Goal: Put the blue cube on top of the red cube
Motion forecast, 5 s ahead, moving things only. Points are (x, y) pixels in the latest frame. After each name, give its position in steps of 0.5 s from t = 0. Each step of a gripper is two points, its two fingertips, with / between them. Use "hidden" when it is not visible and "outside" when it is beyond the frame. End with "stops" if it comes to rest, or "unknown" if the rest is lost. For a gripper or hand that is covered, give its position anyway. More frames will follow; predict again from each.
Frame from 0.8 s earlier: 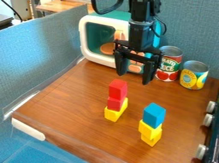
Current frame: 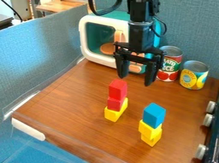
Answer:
blue cube: (154, 115) (154, 115) (154, 115) (154, 115) (154, 115) (151, 115) (153, 102) (139, 79) (115, 65) (110, 70) (116, 74)
black robot gripper: (123, 77)/(147, 85) (128, 86)/(153, 97) (132, 95)/(158, 107) (136, 103)/(162, 115) (137, 110)/(163, 122) (140, 114)/(160, 124) (143, 103)/(162, 110) (130, 81)/(148, 87) (106, 68)/(124, 72) (101, 73)/(118, 76) (108, 77)/(125, 80)

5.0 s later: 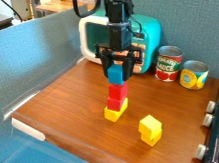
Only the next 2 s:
blue cube: (116, 74) (116, 76) (116, 78) stops
black robot gripper: (108, 77)/(125, 80) (107, 79)/(124, 82) (106, 79)/(126, 83) (105, 74)/(130, 78) (104, 60)/(131, 66)

